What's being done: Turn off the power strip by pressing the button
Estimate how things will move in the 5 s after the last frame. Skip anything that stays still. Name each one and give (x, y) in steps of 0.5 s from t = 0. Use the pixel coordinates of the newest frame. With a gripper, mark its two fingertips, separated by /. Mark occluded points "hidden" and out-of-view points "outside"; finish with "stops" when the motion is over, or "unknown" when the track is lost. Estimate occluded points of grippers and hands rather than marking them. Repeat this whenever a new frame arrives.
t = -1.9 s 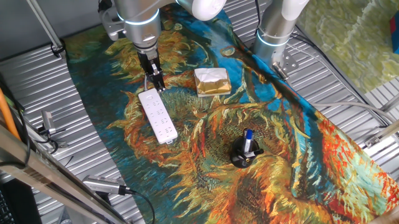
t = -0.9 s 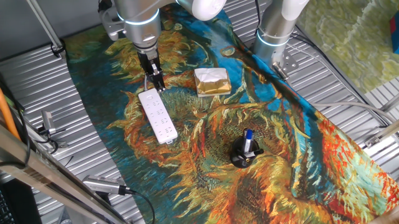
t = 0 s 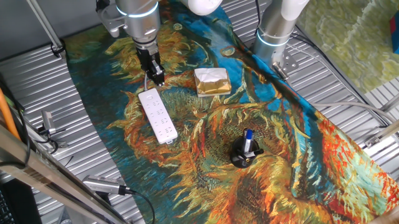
gripper: (160, 87)/(150, 75) (156, 84)/(154, 81) (155, 82)/(155, 82) (154, 83)/(154, 83) (148, 87)/(148, 87) (144, 91)/(144, 91) (141, 93)/(141, 93) (140, 95)/(140, 95) (139, 94)/(139, 94) (140, 95)/(140, 95) (142, 95)/(142, 95)

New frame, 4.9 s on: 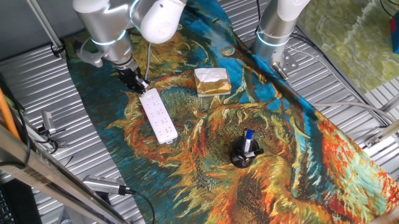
gripper: (142, 96)/(142, 96) (148, 95)/(148, 95) (149, 94)/(149, 94) (149, 94)/(149, 94) (149, 93)/(149, 93) (149, 93)/(149, 93) (148, 95)/(148, 95) (149, 95)/(149, 95) stops

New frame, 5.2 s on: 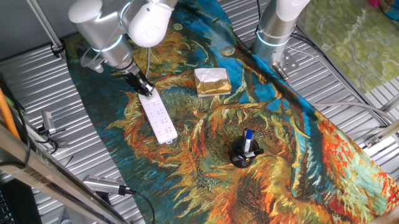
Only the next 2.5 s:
gripper: (150, 98)/(150, 98) (149, 97)/(149, 97) (152, 94)/(152, 94) (149, 94)/(149, 94) (144, 95)/(144, 95) (142, 98)/(142, 98)

